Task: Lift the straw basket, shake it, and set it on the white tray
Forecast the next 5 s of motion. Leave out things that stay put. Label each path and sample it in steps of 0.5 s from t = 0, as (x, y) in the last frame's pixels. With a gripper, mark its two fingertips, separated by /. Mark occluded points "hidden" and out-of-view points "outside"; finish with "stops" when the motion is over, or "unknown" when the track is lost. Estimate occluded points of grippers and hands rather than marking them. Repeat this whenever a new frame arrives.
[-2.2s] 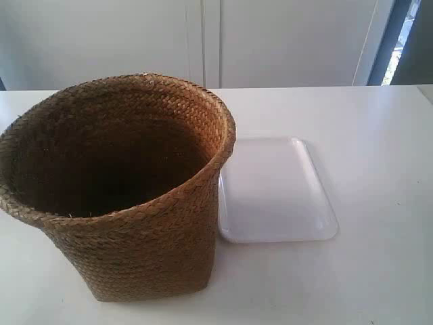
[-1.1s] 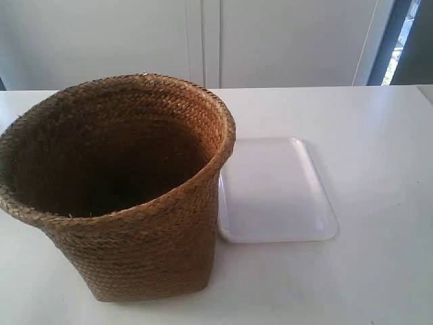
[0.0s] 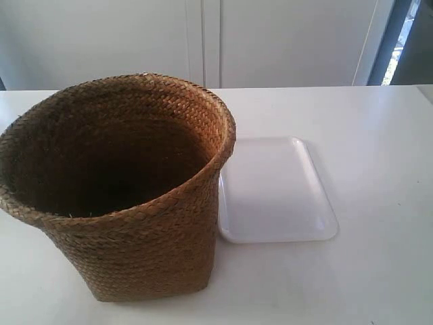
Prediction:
robot's right gripper: outside outside (364, 62)/(364, 62) (324, 77)/(325, 76) (271, 87)/(306, 84) (243, 84)/(278, 88) (206, 100)/(251, 102) (199, 130)/(245, 130) (196, 133)/(241, 133) (177, 120)/(221, 128) (186, 127)/(230, 130)

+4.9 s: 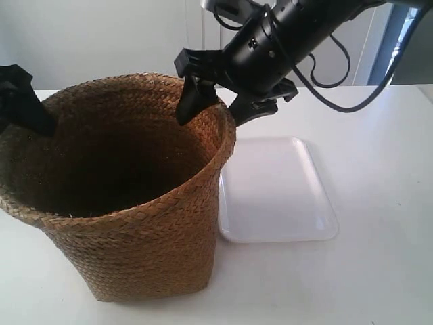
woven straw basket: (120, 183) (120, 183) (120, 183) (120, 183) (122, 184) (121, 184) (121, 177) (111, 139) (111, 125) (113, 120) (118, 124)
pile of red cylinders: hidden hidden hidden hidden (154, 220) (155, 220) (155, 215) (151, 191) (152, 180) (154, 174) (157, 174)
robot's right gripper: (177, 118)/(220, 124) (187, 133)/(237, 125) (188, 141)/(237, 130) (188, 141)/(237, 131) (189, 149)/(238, 139) (189, 152)/(239, 142) (205, 152)/(228, 148) (191, 129)/(213, 124) (188, 112)/(211, 106) (203, 117)/(224, 110) (208, 135)/(228, 127)

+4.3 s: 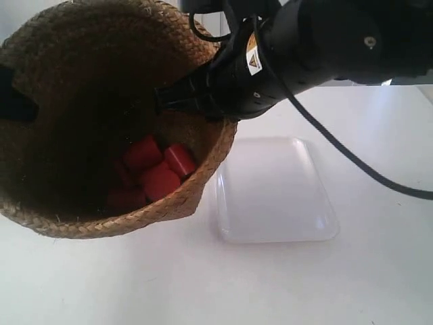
woven straw basket: (112, 118) (116, 123) (120, 127) (124, 133) (127, 122) (125, 122) (120, 133) (120, 126) (115, 105) (118, 108) (116, 123)
pile of red cylinders: (153, 175) (156, 174) (159, 174) (160, 177) (173, 161) (169, 164) (151, 185) (143, 180) (145, 148) (145, 152) (134, 180)
robot's right gripper: (193, 106)/(216, 100) (201, 124)/(222, 116) (204, 142)/(225, 135) (213, 115)/(234, 108) (208, 127)/(230, 119) (223, 123)/(244, 116) (211, 143)/(231, 136) (214, 97)/(236, 89) (209, 134)/(229, 126) (216, 109)/(226, 106) (204, 115)/(214, 112)

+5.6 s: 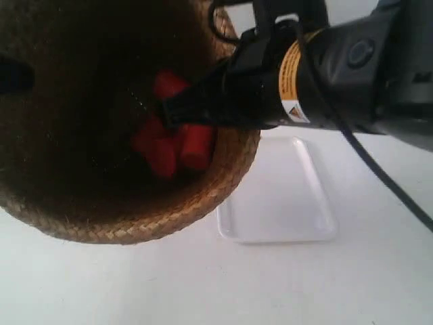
woven straw basket: (114, 105) (116, 124) (111, 134) (110, 126) (120, 142) (114, 144) (122, 135) (125, 128) (129, 121) (158, 92) (239, 100)
pile of red cylinders: (175, 129) (145, 176) (132, 188) (139, 175) (147, 206) (127, 208) (131, 197) (137, 191) (142, 184) (175, 160) (235, 172)
robot's left gripper: outside outside outside outside outside outside outside outside outside outside (46, 30)/(57, 19)
robot's right gripper: (207, 77)/(217, 74) (206, 127)/(216, 124) (199, 156)/(208, 153) (188, 106)/(199, 103) (217, 143)/(226, 140) (187, 124)/(198, 121) (218, 135)/(227, 132) (210, 148)/(218, 145) (226, 119)/(235, 116) (243, 113)/(252, 110) (322, 101)/(330, 98)

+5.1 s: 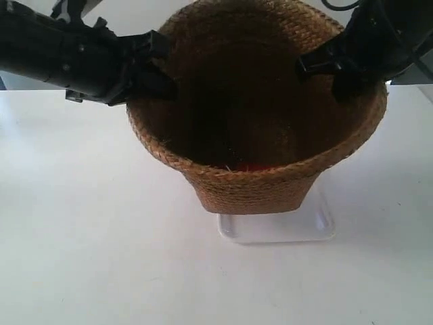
woven straw basket: (257, 103) (269, 112) (277, 117) (279, 116) (278, 116) (284, 117) (281, 117) stops
pile of red cylinders: (249, 176) hidden hidden hidden hidden (277, 176) hidden hidden hidden hidden hidden
robot's left gripper: (63, 34)/(75, 23) (101, 41)/(111, 31) (110, 55)/(121, 47) (115, 58)/(125, 50) (115, 60)/(125, 52) (107, 59)/(130, 45) (98, 60)/(137, 36) (85, 28)/(125, 1) outside outside outside
robot's right gripper: (337, 98)/(345, 96) (356, 106)/(364, 103) (356, 110)/(364, 107) (359, 108)/(367, 105) (358, 109)/(366, 107) (354, 112)/(376, 103) (341, 111)/(385, 93) (339, 84)/(385, 67) (412, 6)/(423, 4) outside outside

